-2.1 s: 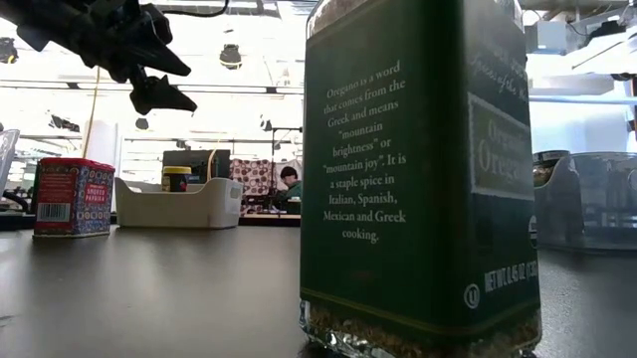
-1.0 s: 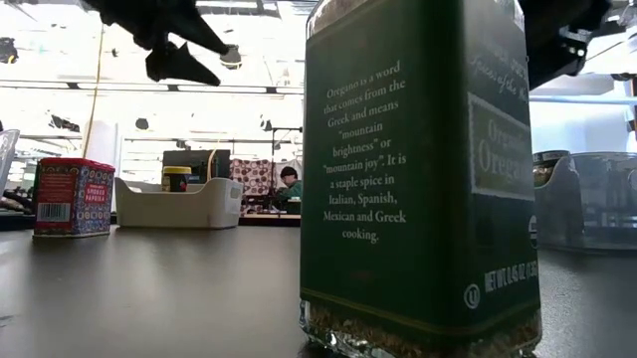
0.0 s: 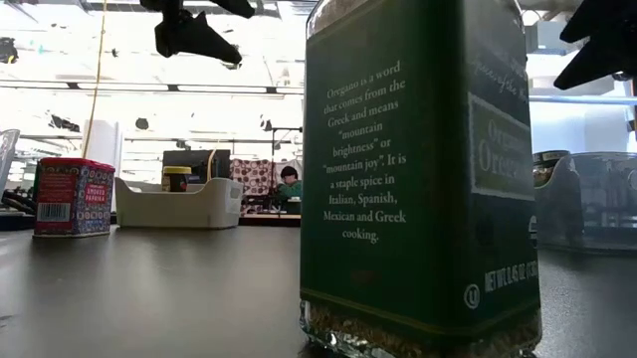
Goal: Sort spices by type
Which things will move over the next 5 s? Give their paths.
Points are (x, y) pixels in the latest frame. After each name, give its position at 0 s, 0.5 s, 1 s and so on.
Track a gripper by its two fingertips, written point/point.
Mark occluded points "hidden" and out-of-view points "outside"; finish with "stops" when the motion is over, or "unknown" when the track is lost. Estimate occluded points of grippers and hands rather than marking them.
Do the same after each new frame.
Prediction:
spice jar with yellow lid: hidden hidden hidden hidden hidden hidden hidden (285, 151) (260, 132) (225, 140) (214, 180)
robot's left gripper: (239, 58)/(248, 21) (239, 63)/(252, 21) (262, 64)/(283, 26) (329, 83)/(359, 53) (332, 142)/(368, 125) (319, 169)/(356, 159) (325, 167)/(351, 160) (297, 155)/(310, 150) (255, 94)/(255, 88) (229, 128)/(230, 122) (216, 167)/(217, 164)
robot's right gripper: (549, 60)/(544, 103) (513, 73)/(523, 112) (499, 83)/(511, 117) (501, 85)/(512, 117) (507, 88)/(516, 120) (509, 89)/(516, 120) (509, 90)/(516, 120) (503, 92)/(511, 121) (465, 97)/(484, 124) (435, 108)/(462, 131) (429, 112)/(457, 134)

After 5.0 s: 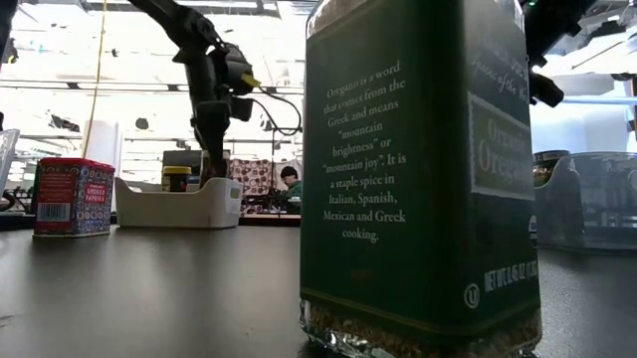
spice jar with yellow lid: (214, 180) (214, 191) (213, 191) (213, 191) (213, 191) (212, 193) stops
robot's left gripper: (216, 167)/(217, 164) (217, 172)/(218, 169) (216, 172)/(219, 169) (215, 172)/(218, 169) (215, 172)/(219, 169) (216, 172)/(218, 169) (213, 172)/(216, 170) (212, 161)/(216, 160) (215, 117)/(222, 110) (203, 80)/(214, 65) (138, 104)/(163, 95)
robot's right gripper: (429, 112)/(457, 134) (427, 111)/(455, 133) (427, 111)/(455, 133) (427, 111)/(455, 133) (427, 111)/(455, 133) (427, 111)/(455, 133) (427, 111)/(454, 133) (427, 111)/(454, 133) (431, 111)/(457, 133) (451, 110)/(472, 133) (466, 104)/(482, 130)

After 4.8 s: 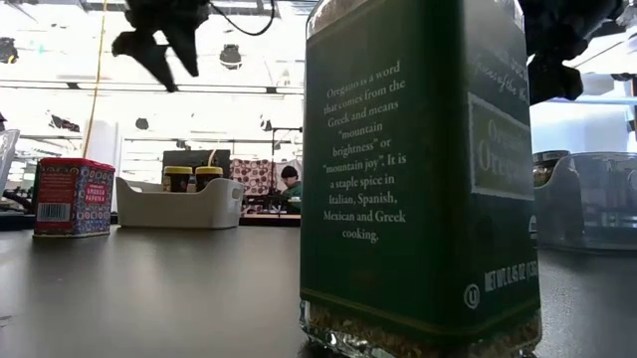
red smoked paprika tin: (74, 197) (74, 197) (74, 197) (74, 197) (74, 197) (74, 197) (75, 197) (88, 179) (105, 157) (117, 139) hidden
robot's left gripper: (164, 91)/(184, 78) (108, 123)/(139, 119) (68, 155)/(110, 156) (67, 156)/(112, 156) (66, 167)/(110, 171) (56, 176)/(100, 182) (52, 194)/(99, 197) (55, 181)/(93, 181) (65, 181)/(98, 179) (118, 89)/(140, 72) outside
robot's right gripper: (461, 106)/(479, 131) (471, 101)/(486, 128) (472, 100)/(486, 128) (473, 101)/(486, 128) (472, 100)/(485, 127) (474, 100)/(487, 128) (480, 98)/(490, 127) (479, 98)/(490, 127) (480, 99)/(491, 127) (475, 98)/(489, 128) (468, 88)/(482, 122)

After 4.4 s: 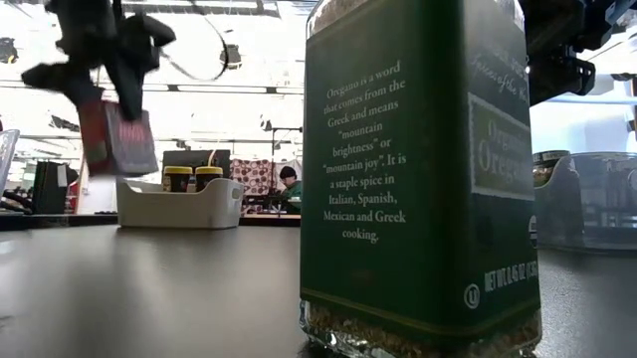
robot's left gripper: (109, 117)/(133, 105) outside outside outside outside outside outside outside outside outside outside
robot's right gripper: (478, 99)/(491, 128) (469, 90)/(483, 123) (467, 89)/(481, 122) stops

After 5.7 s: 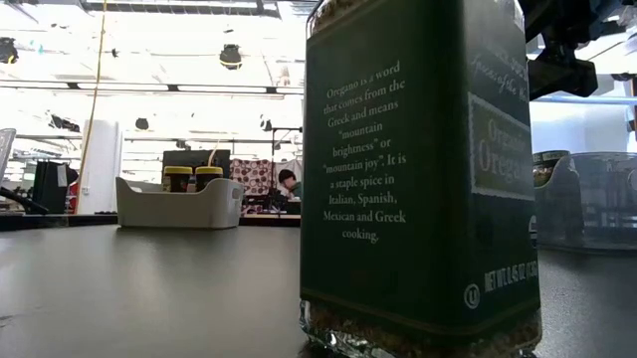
robot's left gripper: outside (229, 0)/outside (230, 65)/(217, 46) (177, 73)/(153, 50) (164, 88)/(138, 68) (144, 140)/(118, 121) (139, 149)/(112, 131) stops
robot's right gripper: (464, 88)/(484, 124) (465, 91)/(478, 122) (457, 104)/(463, 122) (451, 105)/(460, 124) (432, 98)/(446, 120) (414, 104)/(434, 124) (394, 67)/(411, 84) (361, 104)/(370, 107) (352, 165)/(350, 162) (339, 165)/(339, 164) (333, 160)/(335, 161)

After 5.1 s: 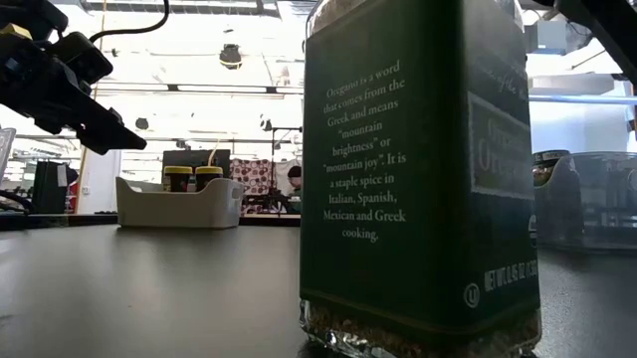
spice jar with dark green label: hidden hidden hidden hidden hidden hidden hidden hidden hidden (530, 121) (525, 150)
robot's right gripper: (334, 160)/(336, 161) (332, 160)/(337, 162) (331, 173)/(333, 172) (335, 175)/(337, 174) (329, 189)/(333, 188) (330, 197)/(333, 197) (343, 183)/(345, 184) (403, 87)/(401, 95) (495, 67)/(482, 81) (517, 123)/(496, 132) (509, 159)/(489, 163)

